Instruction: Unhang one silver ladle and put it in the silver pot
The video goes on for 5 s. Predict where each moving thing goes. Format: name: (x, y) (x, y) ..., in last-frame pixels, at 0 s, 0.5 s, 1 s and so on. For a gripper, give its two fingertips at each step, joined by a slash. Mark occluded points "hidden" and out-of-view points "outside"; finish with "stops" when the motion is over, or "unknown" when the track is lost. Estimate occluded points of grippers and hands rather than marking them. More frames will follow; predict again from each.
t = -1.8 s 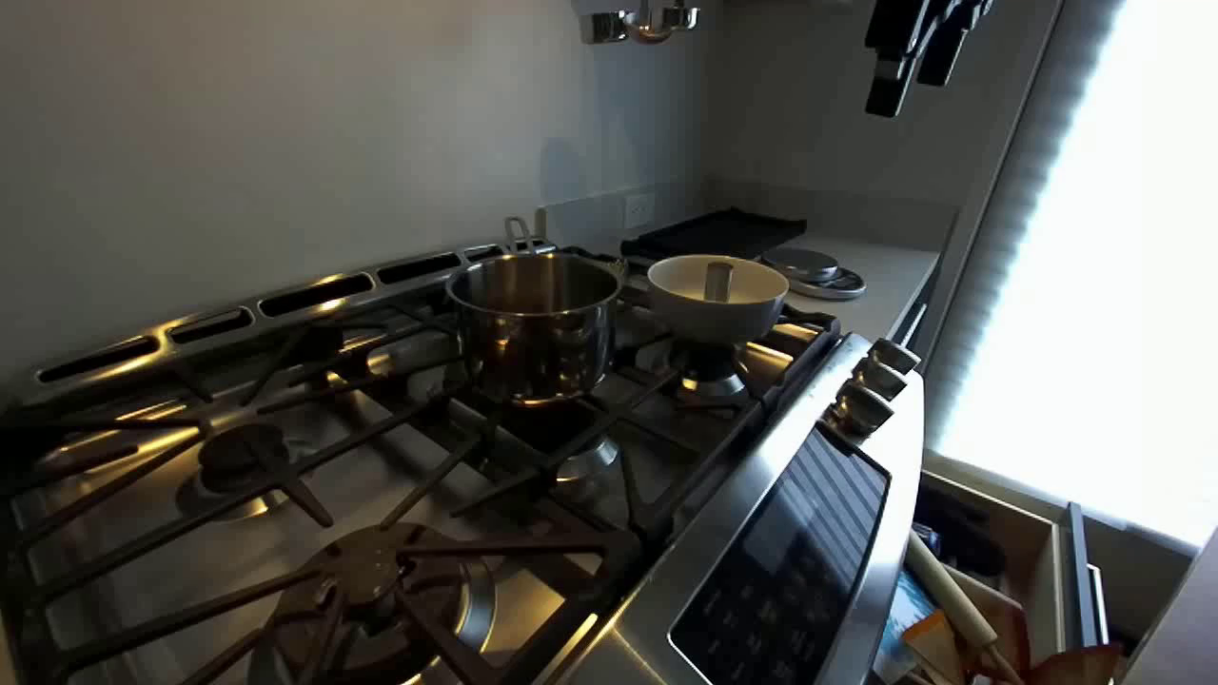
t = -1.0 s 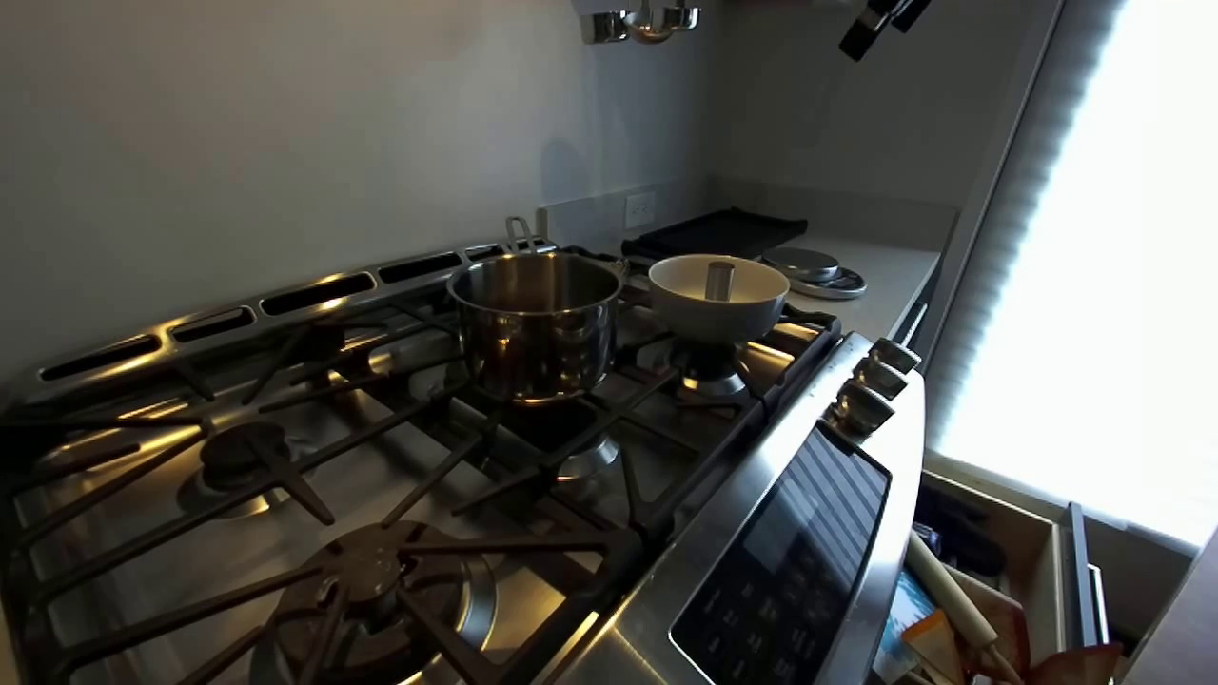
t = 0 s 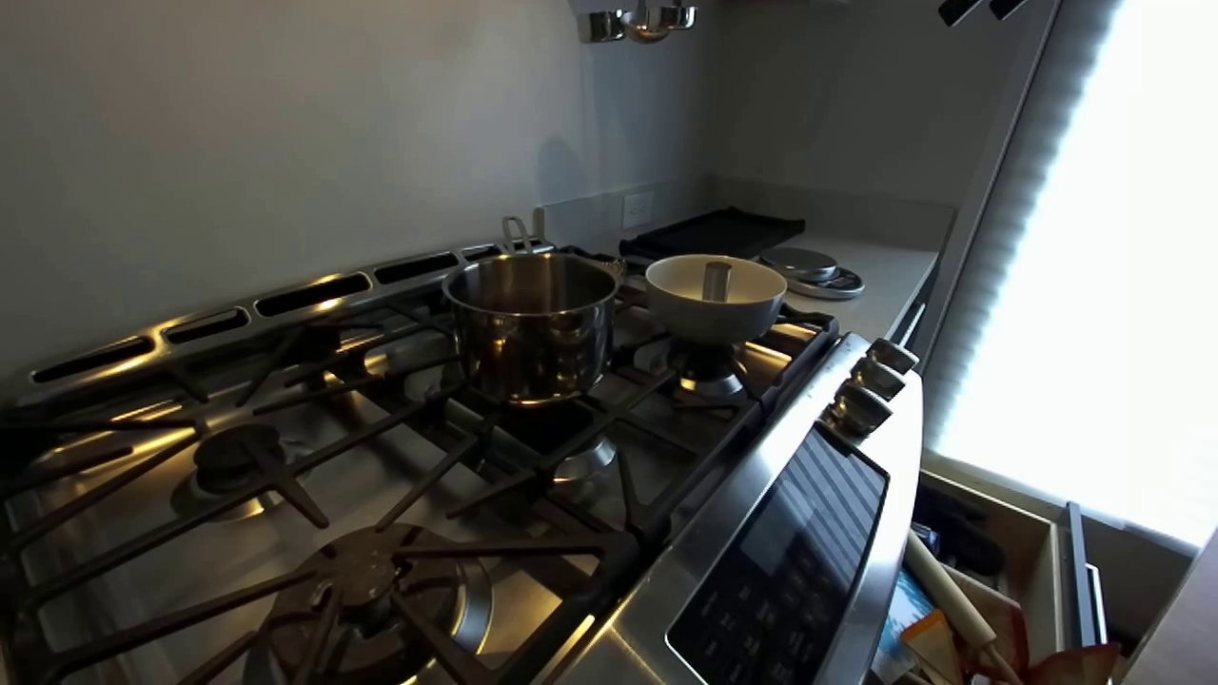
gripper: (995, 12)/(947, 19) outside outside outside outside outside outside outside outside (701, 0)/outside (691, 3)/outside

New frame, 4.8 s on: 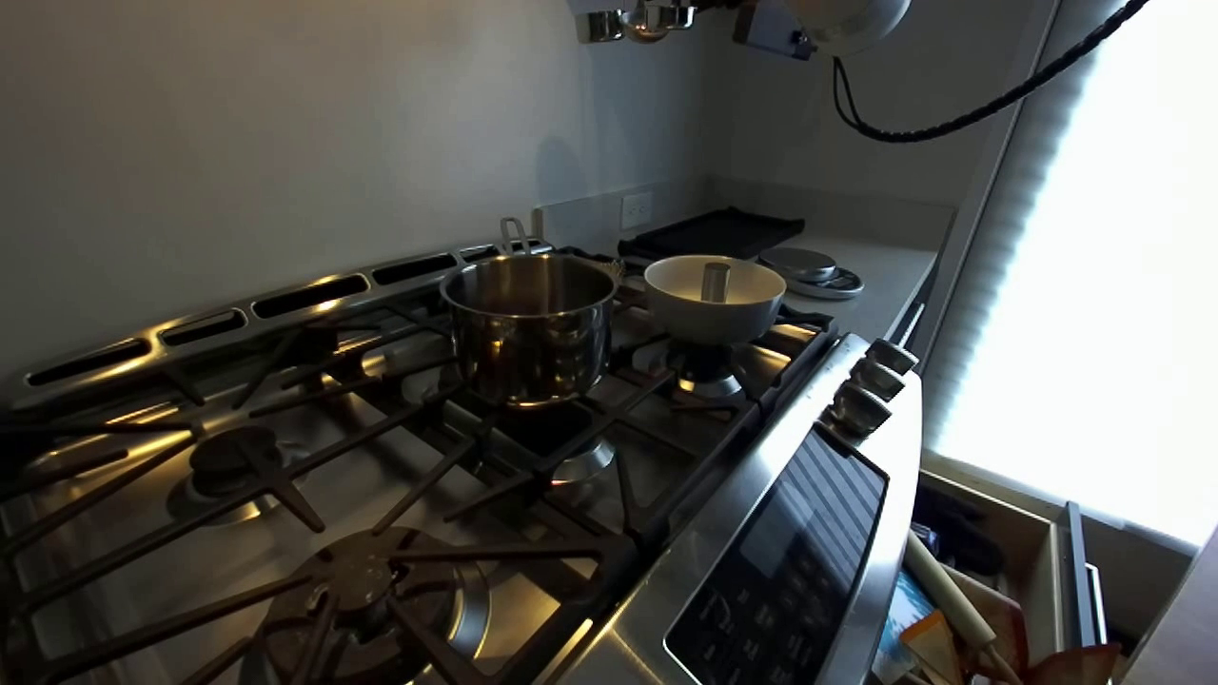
gripper: (692, 4)/outside outside outside outside outside outside outside outside outside outside outside

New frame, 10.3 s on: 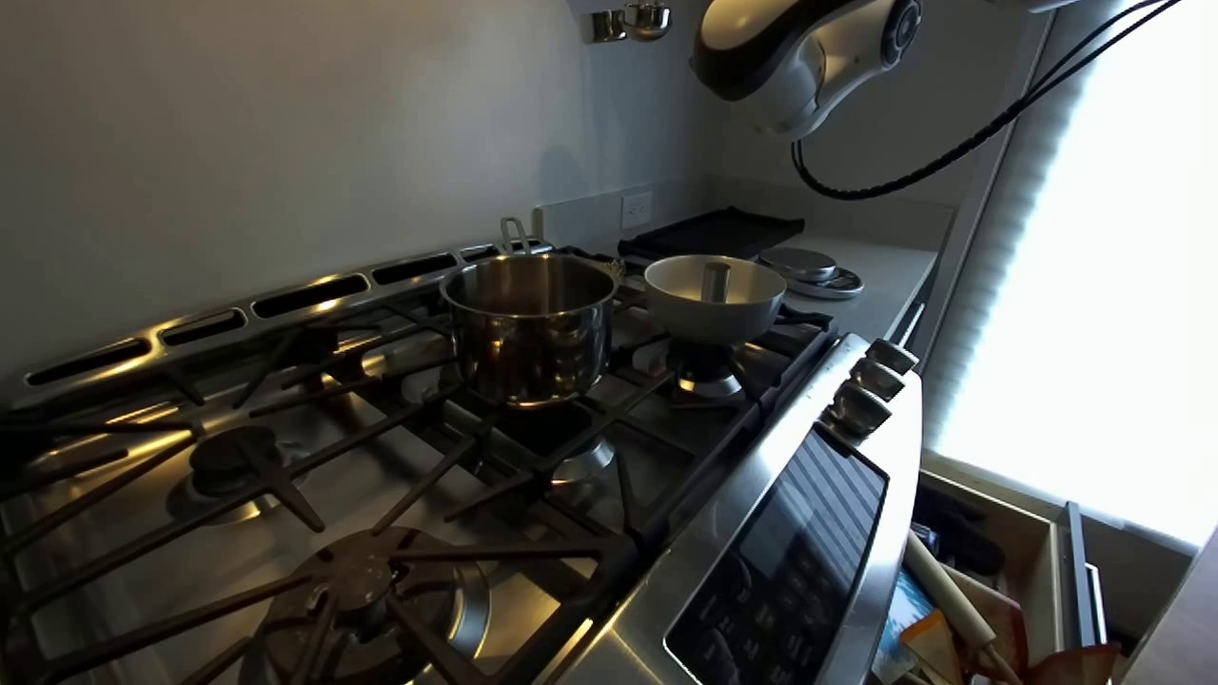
silver ladle: (651, 15) (647, 12) (644, 10) (641, 8) (633, 5) (622, 2) hidden hidden hidden hidden hidden

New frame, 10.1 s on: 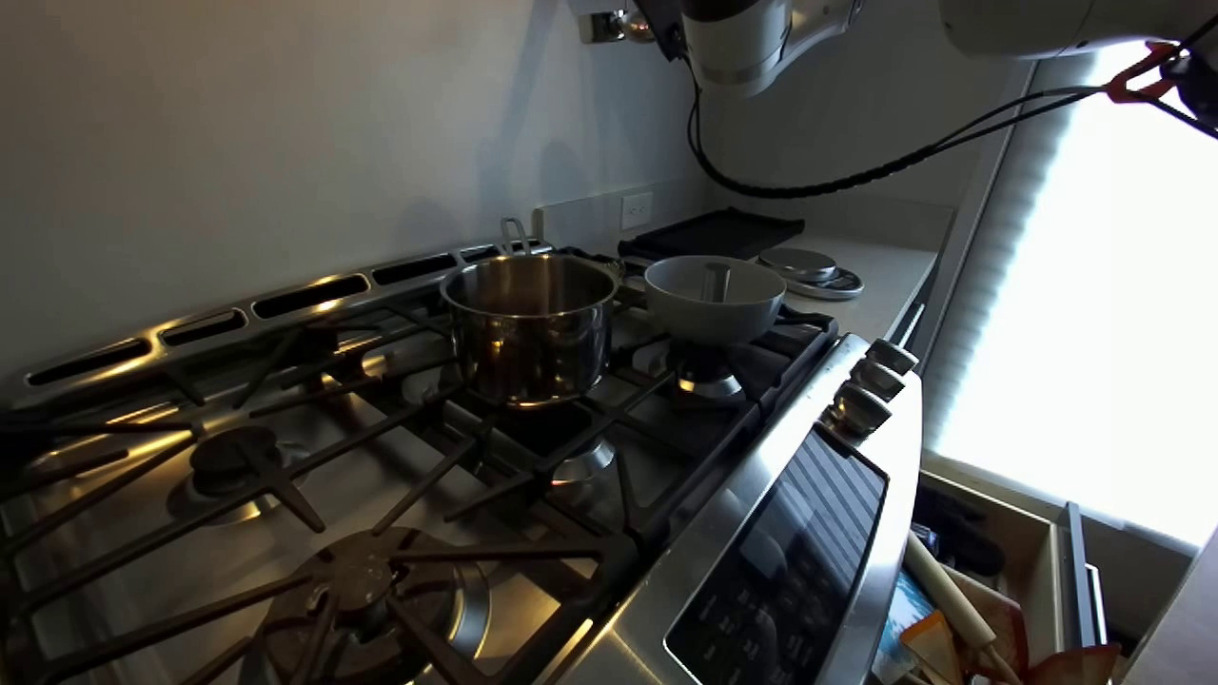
silver ladle: hidden hidden hidden hidden hidden hidden (542, 20) (536, 34) (513, 22) (487, 16) (487, 13)

